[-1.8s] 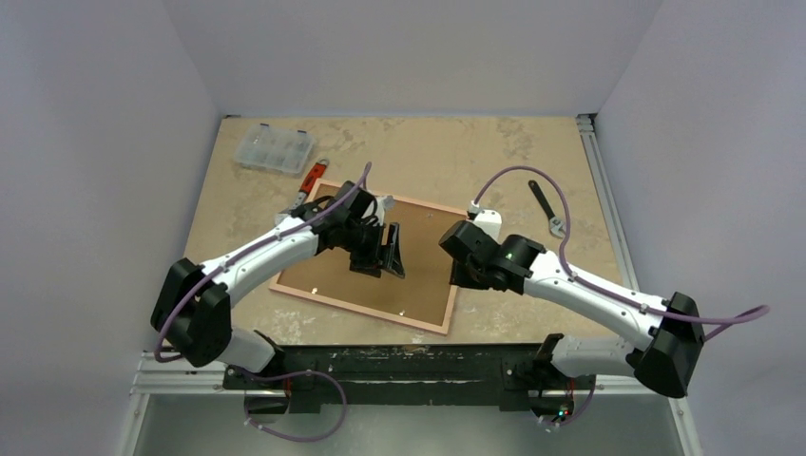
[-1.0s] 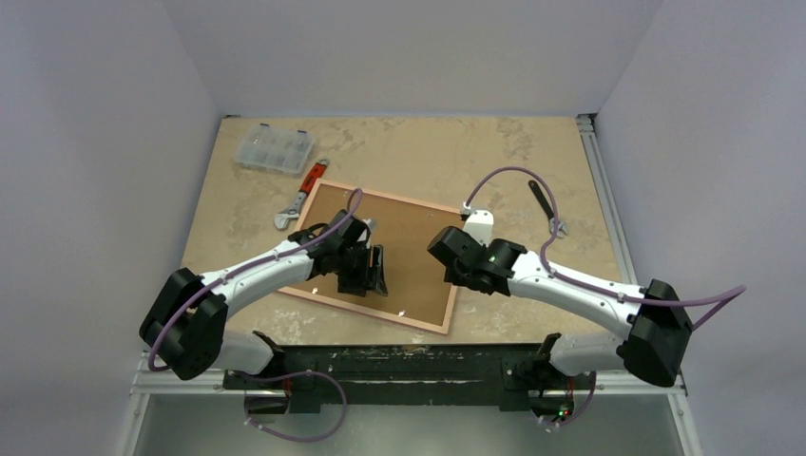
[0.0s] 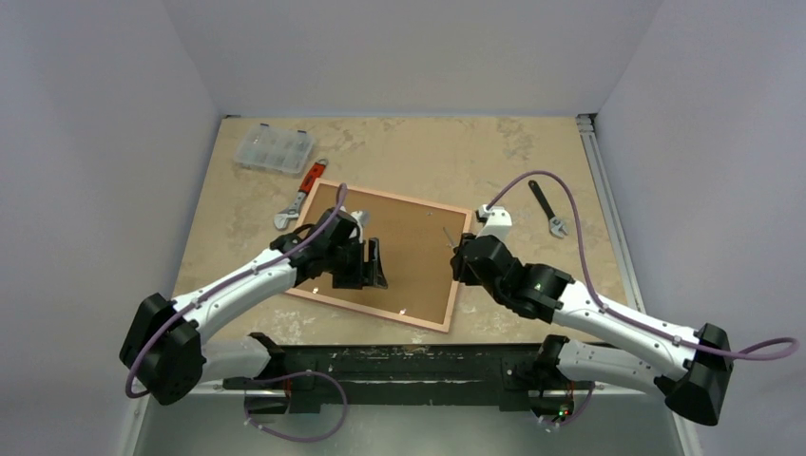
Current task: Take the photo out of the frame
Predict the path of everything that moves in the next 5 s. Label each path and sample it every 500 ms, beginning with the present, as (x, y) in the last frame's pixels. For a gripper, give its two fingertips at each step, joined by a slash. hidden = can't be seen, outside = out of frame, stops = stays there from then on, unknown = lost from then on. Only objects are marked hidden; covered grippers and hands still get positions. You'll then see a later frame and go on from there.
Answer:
pink picture frame: (377, 252) (377, 252) (377, 252) (386, 256) (410, 262) (443, 261) (438, 264) stops
black and yellow screwdriver: (458, 254) (468, 259) (472, 264) (467, 267) (455, 280) (450, 290) (429, 302) (412, 310) (406, 309) (408, 297) (421, 275)
robot's left gripper: (365, 286)/(385, 284) (343, 308)/(369, 292) (344, 317)/(360, 294) (352, 311)/(356, 304) (358, 306)/(361, 303) (381, 271)/(384, 270) (369, 257)/(373, 257) (370, 258)/(373, 258) (371, 259)/(375, 259) (372, 260)/(376, 260) (369, 250)/(380, 249)
robot's right gripper: (454, 260)/(462, 260) (463, 269)/(472, 269) (467, 271)/(474, 271) (467, 279)/(475, 278) (453, 291)/(460, 288) (451, 300)/(458, 296) (429, 306)/(436, 303) (408, 325)/(415, 322) (405, 321)/(412, 318) (406, 316)/(414, 313) (417, 287)/(425, 285)

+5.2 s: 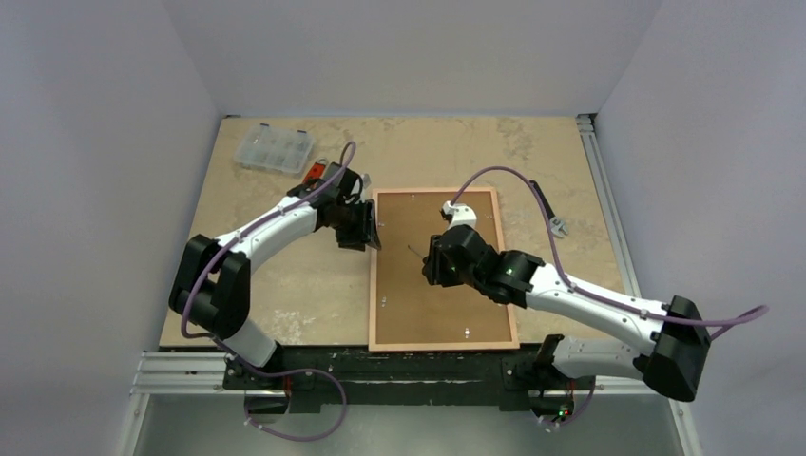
black and yellow screwdriver: (431, 265) (410, 248) (404, 244) (399, 242) (397, 239) (407, 233) (483, 241) (498, 241) stops
robot's left gripper: (367, 249)/(379, 247) (371, 266)/(381, 264) (373, 271)/(377, 270) stops
robot's right gripper: (425, 270)/(433, 269) (401, 253)/(409, 252) (394, 251)/(402, 250) (389, 248)/(397, 247) (391, 245)/(399, 244) (400, 231)/(408, 230) (470, 239)/(478, 239) (491, 244)/(499, 245) (497, 246)/(505, 248) (494, 248)/(502, 250) (490, 248)/(498, 250)

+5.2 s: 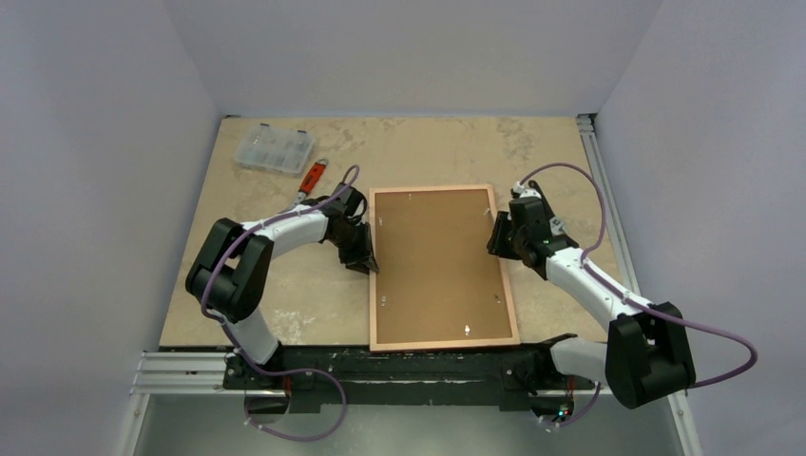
pink picture frame: (437, 266) (437, 266) (437, 266) (430, 265) (416, 260) (411, 253) (411, 253) (411, 253) (412, 252) (424, 254) (428, 260)
black and yellow screwdriver: (499, 239) (490, 231) (495, 222) (503, 225) (502, 226) (499, 228) (497, 230) stops
robot's left gripper: (372, 271)/(376, 270) (372, 271)/(376, 270) (365, 269)/(377, 266) (370, 262)/(372, 262) (355, 227)/(356, 228) (333, 221)/(349, 224) (335, 316)/(349, 304) (351, 318)/(361, 302) (352, 311)/(354, 307) (353, 291)/(357, 289) (338, 259)/(342, 259)
robot's right gripper: (489, 245)/(497, 246) (481, 234)/(488, 234) (497, 223)/(505, 224) (500, 238)/(507, 238) (496, 241)/(503, 241) (495, 242)/(502, 243) stops

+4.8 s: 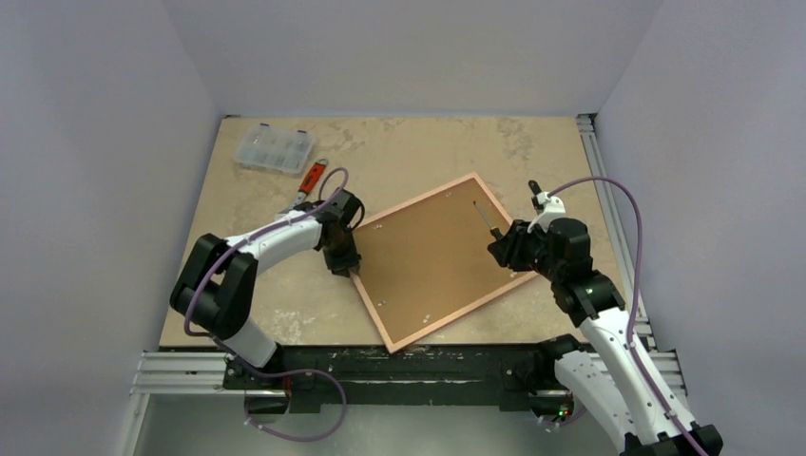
pink picture frame: (435, 257) (420, 263) (411, 265) stops
black and yellow screwdriver: (495, 232) (492, 234) (489, 237) (495, 248) (499, 258) (498, 260) (495, 256) (502, 253) (541, 260) (569, 256) (578, 250)
robot's left gripper: (351, 274)/(356, 273) (331, 246)/(335, 247) (325, 246)/(329, 247) (317, 244)/(332, 246) (324, 247)/(328, 247) (326, 247)/(326, 247) (326, 247)/(326, 247) (325, 246)/(329, 246) (325, 225)/(339, 226) (337, 227)/(351, 227) (338, 224)/(352, 224)
robot's right gripper: (491, 245)/(498, 245) (490, 246)/(497, 246) (486, 250)/(493, 250) (490, 256)/(498, 258) (487, 270)/(495, 271) (491, 270)/(499, 272) (485, 267)/(492, 269) (489, 256)/(497, 258) (537, 257)/(544, 262) (569, 267)/(575, 274) (571, 267)/(577, 273)

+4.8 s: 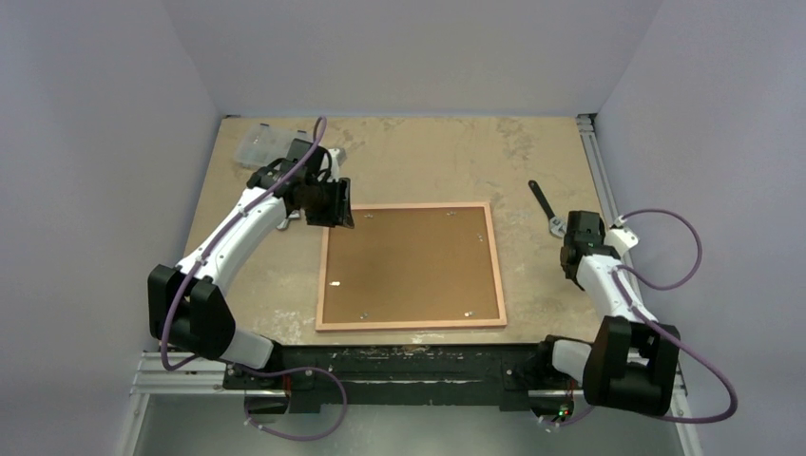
robot's left gripper: (338, 224)/(352, 224) (337, 224)/(351, 224) (336, 225)/(351, 225) (336, 226)/(351, 226) (338, 226)/(353, 226) (336, 225)/(352, 226) (336, 226)/(352, 226) (336, 226)/(352, 226) (335, 228)/(351, 227) (290, 221)/(314, 212) (306, 284)/(325, 258)
robot's right gripper: (578, 273)/(583, 279) (565, 264)/(571, 270) (561, 256)/(571, 264) (557, 253)/(574, 267) (542, 224)/(572, 240) (421, 291)/(440, 267) (413, 332)/(418, 309) (419, 333)/(422, 317) (420, 327)/(420, 321) (415, 328)/(415, 324) (404, 306)/(405, 303)

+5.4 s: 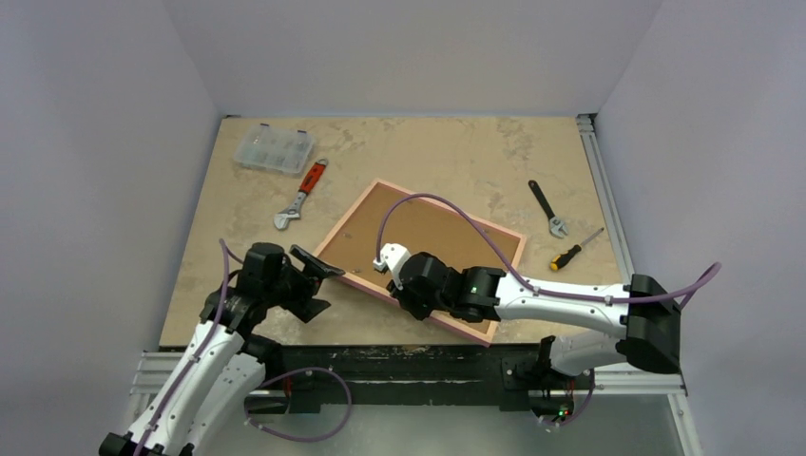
pink picture frame: (422, 256) (420, 254) (419, 254) (419, 254) (420, 256) (424, 254) (428, 252) (436, 222) (453, 193) (440, 199) (404, 219)
robot's left gripper: (330, 300)/(342, 272) (341, 275)/(351, 256) (345, 263)/(348, 256) (344, 257)/(348, 250) (348, 259)/(352, 252) (318, 263)/(337, 236) (224, 224)/(249, 193) (202, 227)/(230, 196) (206, 230)/(236, 200) (215, 229)/(244, 200) (216, 229)/(245, 200)
robot's right gripper: (402, 302)/(404, 300) (394, 300)/(396, 297) (388, 299)/(395, 292) (375, 289)/(397, 268) (398, 281)/(406, 272) (407, 280)/(410, 275) (401, 267)/(405, 262) (406, 210)/(412, 205) (452, 158)/(459, 158) (462, 176)/(466, 179) (425, 213)/(427, 216)

